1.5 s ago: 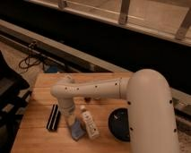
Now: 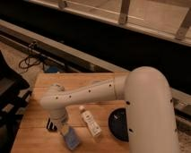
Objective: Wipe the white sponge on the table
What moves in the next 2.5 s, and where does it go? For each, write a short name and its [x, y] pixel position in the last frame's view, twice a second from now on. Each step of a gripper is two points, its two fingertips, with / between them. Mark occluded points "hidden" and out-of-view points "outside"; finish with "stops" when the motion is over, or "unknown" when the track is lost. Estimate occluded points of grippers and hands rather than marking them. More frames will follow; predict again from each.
blue sponge: [70, 139] [75, 131] [75, 121] [72, 120] [70, 131] [69, 129]
robot's right gripper: [64, 134]/[61, 132] [69, 129]/[66, 127] [71, 114]/[69, 112] [66, 117]/[64, 115] [63, 130]/[60, 128] [66, 129]/[56, 121]

